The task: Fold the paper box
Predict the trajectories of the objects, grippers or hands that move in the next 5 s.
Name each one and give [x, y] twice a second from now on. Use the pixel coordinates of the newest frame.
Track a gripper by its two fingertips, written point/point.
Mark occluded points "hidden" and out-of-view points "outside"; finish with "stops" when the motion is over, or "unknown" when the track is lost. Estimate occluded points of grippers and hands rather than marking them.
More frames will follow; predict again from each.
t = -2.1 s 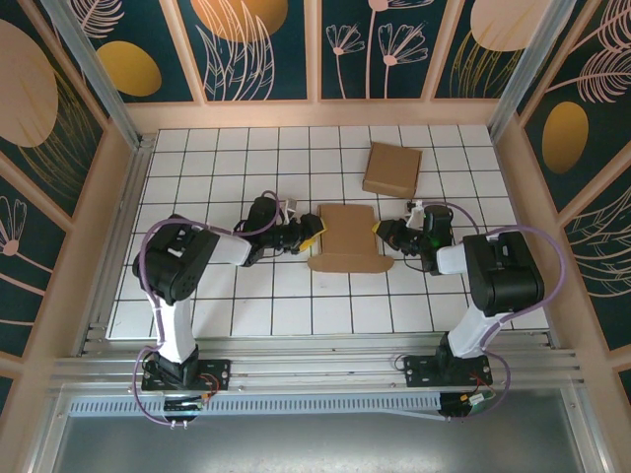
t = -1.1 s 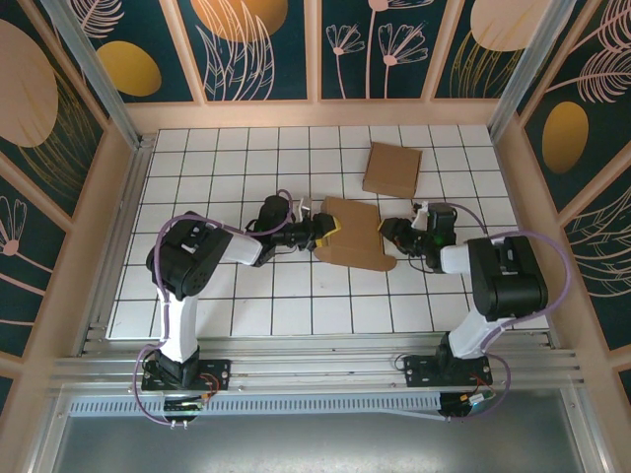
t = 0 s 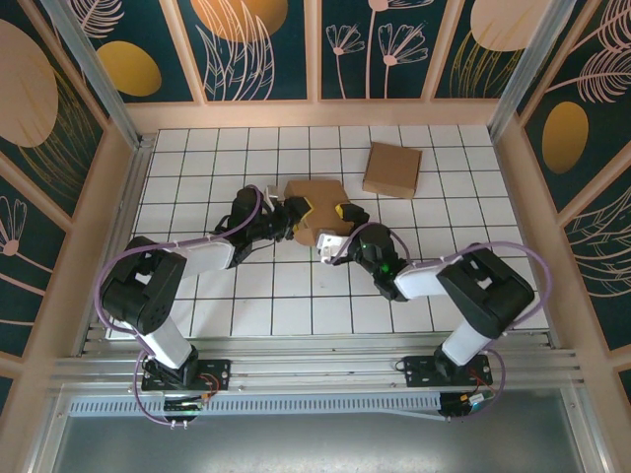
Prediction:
brown cardboard box: [318, 212] [324, 210] [330, 208] [323, 234] [325, 247] [325, 247] [326, 246] [327, 245] [327, 245] [323, 244] [318, 242]
robot's left gripper: [307, 220]/[312, 208] [306, 217]/[312, 204] [262, 181]/[278, 169] [203, 194]/[229, 184] [210, 198]/[240, 191] [251, 198]/[273, 202] [281, 212]/[302, 221] [274, 226]/[300, 237] [279, 234]/[296, 241] [284, 235]/[289, 237] [278, 215]/[284, 217]
robot's right gripper: [329, 239]/[338, 209] [333, 225]/[339, 208] [342, 227]/[348, 210] [337, 245]/[337, 225] [335, 258]/[332, 226] [324, 237]/[329, 202] [379, 216]/[396, 188] [376, 225]/[387, 205] [362, 225]/[366, 211] [357, 217]/[359, 213] [345, 223]/[348, 218]

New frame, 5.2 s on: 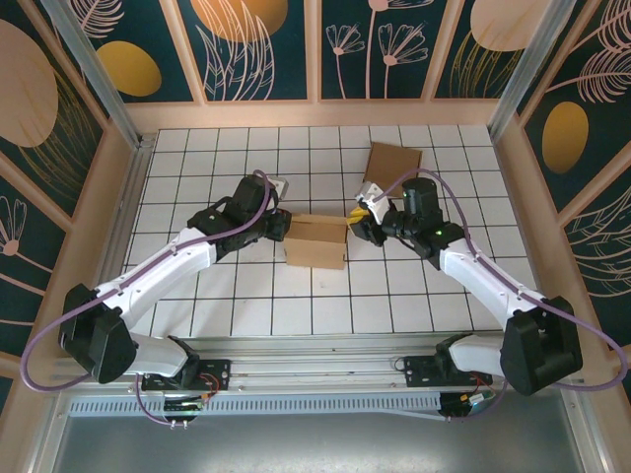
robot's left gripper: [278, 216]/[286, 218] [276, 217]/[287, 220] [277, 221]/[283, 222] [283, 221]/[283, 221] [282, 224]/[283, 224] [283, 225]/[284, 224] [284, 225]/[285, 225] [284, 227]/[285, 227] [283, 228]/[284, 228] [284, 231]/[284, 231] [282, 238]/[288, 238]
robot's right gripper: [348, 221]/[351, 216] [349, 223]/[352, 219] [349, 222]/[349, 221] [347, 216]/[347, 216] [346, 212]/[347, 212] [345, 212]/[346, 212] [346, 216]/[347, 216] [346, 220]/[347, 220] [346, 223]/[347, 223] [346, 225]/[347, 226] [341, 237]/[350, 237]

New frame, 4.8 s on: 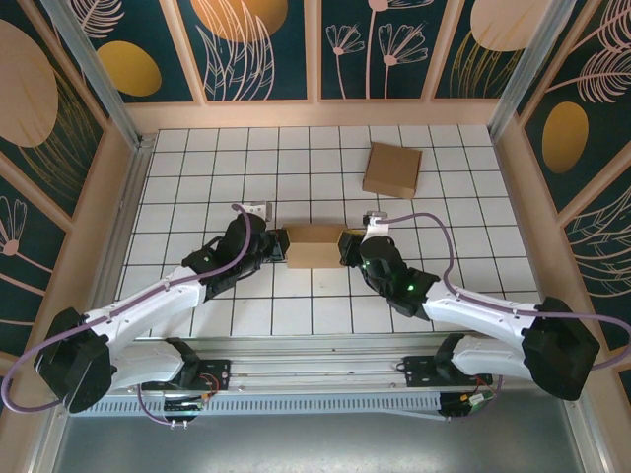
robot's left gripper: [283, 237]/[286, 237] [279, 245]/[287, 244] [273, 246]/[286, 245] [255, 231]/[274, 222] [255, 232]/[270, 213] [268, 240]/[283, 224] [273, 235]/[281, 226] [271, 239]/[280, 230] [263, 243]/[279, 230] [274, 239]/[281, 234] [267, 244]/[283, 236]
robot's right gripper: [344, 233]/[348, 233] [343, 245]/[356, 245] [335, 232]/[353, 232] [340, 203]/[360, 205] [342, 209]/[360, 219] [343, 222]/[357, 232] [342, 223]/[352, 230] [342, 227]/[354, 235] [343, 224]/[358, 235] [343, 236]/[349, 239] [341, 234]/[355, 238]

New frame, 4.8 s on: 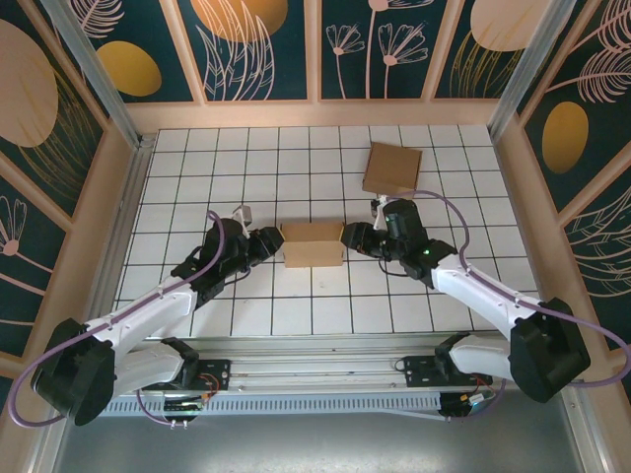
brown cardboard box: [313, 244] [317, 245] [317, 266] [317, 287] [315, 276] [308, 228] [294, 186] [292, 176] stops
robot's left gripper: [276, 240]/[282, 236] [275, 243]/[287, 238] [282, 278]/[293, 274] [271, 289]/[291, 281] [283, 286]/[297, 281] [280, 231]/[291, 224] [268, 182]/[278, 174] [264, 178]/[281, 166] [227, 154]/[254, 141] [169, 211]/[204, 199] [155, 234]/[192, 222]
robot's right gripper: [342, 235]/[350, 238] [339, 234]/[350, 237] [340, 272]/[351, 274] [345, 279]/[361, 284] [336, 280]/[345, 284] [328, 226]/[336, 232] [313, 176]/[321, 181] [308, 170]/[321, 177] [337, 138]/[361, 143] [421, 194]/[453, 205] [426, 222]/[459, 228]

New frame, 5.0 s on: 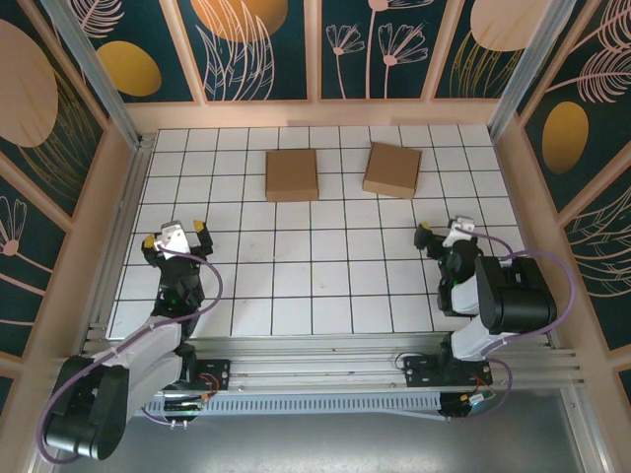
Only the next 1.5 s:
robot's left gripper: [155, 234]/[193, 222] [160, 225]/[195, 217] [168, 218]/[202, 213] [168, 217]/[203, 213]
robot's right gripper: [426, 222]/[459, 229] [429, 212]/[462, 219] stops

